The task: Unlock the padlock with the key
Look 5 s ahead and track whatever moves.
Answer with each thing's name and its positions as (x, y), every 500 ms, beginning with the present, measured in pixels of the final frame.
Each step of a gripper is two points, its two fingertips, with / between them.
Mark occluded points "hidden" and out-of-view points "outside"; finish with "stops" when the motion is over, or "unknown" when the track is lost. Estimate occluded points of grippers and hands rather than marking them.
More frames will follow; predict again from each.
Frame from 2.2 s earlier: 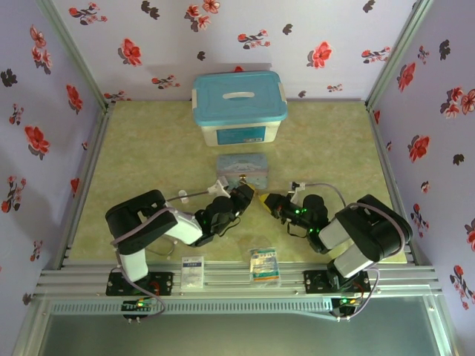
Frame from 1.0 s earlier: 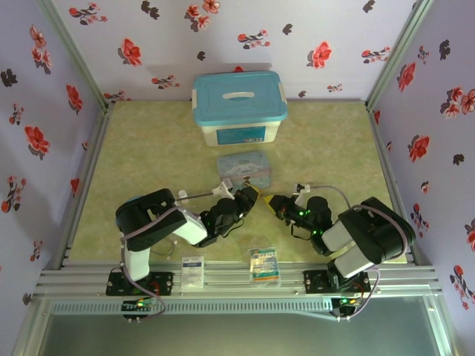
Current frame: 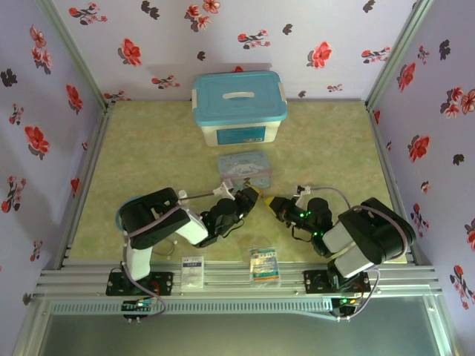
light blue cartoon tin box: (245, 170) (245, 170) (245, 170) (245, 169) (246, 168) (247, 170) (247, 171) (248, 171) (248, 171) (248, 172) (253, 176)
robot's left gripper: (257, 191)/(258, 190) (256, 191)/(257, 190) (257, 192)/(258, 191) (257, 191)/(258, 189) (259, 190)/(260, 188) (261, 191)/(261, 189) (261, 192)/(262, 190) (263, 193)/(263, 191) (260, 190)/(260, 189) (260, 193)/(261, 191) (267, 195)/(267, 194)

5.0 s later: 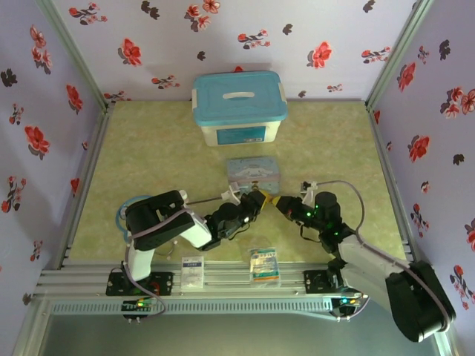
brass padlock: (261, 194) (260, 194) (261, 195) (263, 196) (263, 197) (259, 202) (257, 202) (256, 202) (252, 202) stops
small key: (271, 200) (268, 200) (269, 202) (272, 204) (273, 205) (269, 211) (265, 210) (263, 211) (257, 211) stops
robot's left gripper: (267, 195)/(267, 193) (264, 197)/(265, 196) (263, 197)/(264, 196) (269, 197)/(269, 195) (269, 199)/(270, 198) (263, 205)/(264, 203) (262, 205)/(263, 203) (262, 205)/(263, 204) (259, 204)/(260, 203) (258, 204)/(259, 203) (255, 204)/(256, 203)
robot's right gripper: (274, 200)/(274, 200) (271, 202)/(271, 202) (271, 202)/(271, 202) (278, 201)/(278, 201) (277, 201)/(277, 205) (273, 198)/(279, 200) (265, 216)/(272, 213) (264, 218)/(270, 214) (262, 214)/(264, 213) (257, 216)/(258, 216) (261, 214)/(268, 212)

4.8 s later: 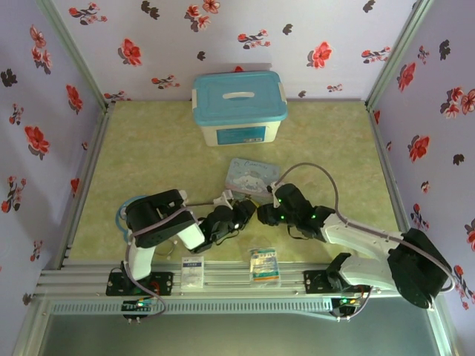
light blue cartoon tin box: (252, 181) (252, 181) (252, 181) (251, 180) (248, 183) (249, 182) (243, 182) (242, 183) (241, 185) stops
brass padlock: (251, 202) (249, 202) (248, 202) (248, 202) (244, 207) (245, 209) (239, 208) (239, 209) (239, 211) stops
small key: (257, 211) (254, 211) (253, 211) (254, 211) (250, 217) (250, 220) (240, 220) (240, 220) (238, 221) stops
robot's left gripper: (257, 206)/(258, 204) (255, 205)/(256, 203) (256, 205)/(257, 203) (254, 206)/(255, 204) (251, 210)/(253, 208) (249, 210)/(251, 209) (239, 212)/(243, 211) (235, 212)/(239, 212) (230, 217)/(235, 218) (228, 221)/(234, 223) (232, 225)/(238, 227)
robot's right gripper: (260, 211)/(268, 209) (258, 218)/(264, 215) (260, 211)/(262, 209) (257, 214)/(258, 214) (249, 221)/(252, 219) (259, 206)/(267, 206) (264, 203)/(272, 205) stops

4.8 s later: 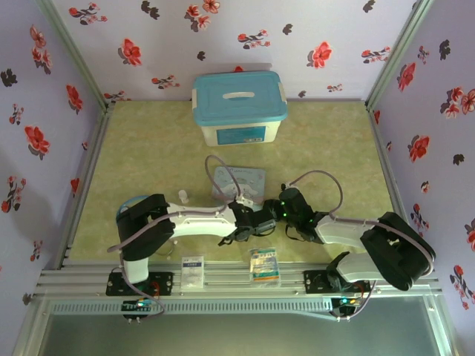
robot's left gripper: (229, 222)/(235, 224) (231, 223)/(240, 226) (228, 219)/(239, 223) (223, 223)/(236, 227) (198, 190)/(214, 189) (190, 180)/(206, 179) (199, 172)/(213, 172) (203, 174)/(216, 174) (203, 176)/(216, 175) (206, 175)/(219, 174) (213, 175)/(224, 175)
robot's right gripper: (266, 205)/(275, 206) (267, 205)/(275, 207) (268, 202)/(278, 204) (261, 209)/(272, 208) (236, 222)/(248, 220) (229, 225)/(242, 222) (232, 224)/(243, 223) (235, 222)/(243, 223) (238, 221)/(244, 223) (241, 219)/(246, 221) (245, 216)/(248, 218)

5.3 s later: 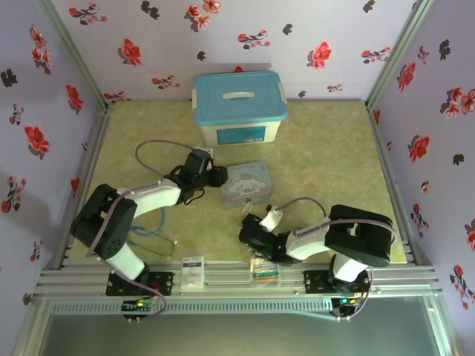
brass padlock: (246, 211) (247, 208) (248, 205) (251, 203) (256, 199) (271, 195) (277, 195) (281, 196) (283, 195) (285, 201) (286, 206)
small key: (241, 223) (240, 217) (240, 213) (241, 209) (247, 205) (261, 202) (269, 202) (275, 203) (278, 202) (279, 209) (282, 214)
robot's right gripper: (250, 215)/(251, 216) (246, 210)/(246, 210) (253, 207)/(253, 208) (253, 203)/(253, 203) (260, 200)/(260, 201) (271, 198)/(271, 199) (293, 195)/(293, 196) (296, 206)/(296, 206) (284, 194)/(284, 194) (286, 201)/(286, 202) (288, 205)/(289, 206)

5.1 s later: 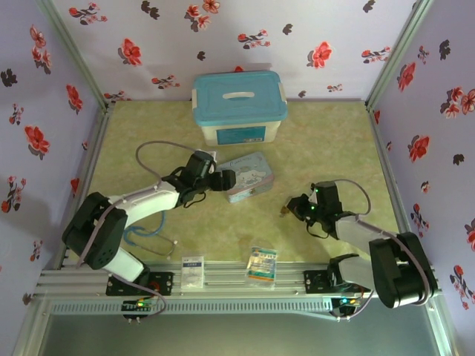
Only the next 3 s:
robot's left gripper: (215, 177)/(233, 177) (213, 179)/(234, 180) (220, 164)/(238, 164) (226, 149)/(245, 149) (148, 127)/(177, 125) (122, 167)/(149, 163) (129, 167)/(155, 164)
robot's right gripper: (288, 205)/(289, 206) (291, 204)/(296, 207) (298, 200)/(307, 204) (306, 188)/(321, 195) (333, 167)/(360, 177) (333, 170)/(358, 179) (323, 161)/(347, 168)

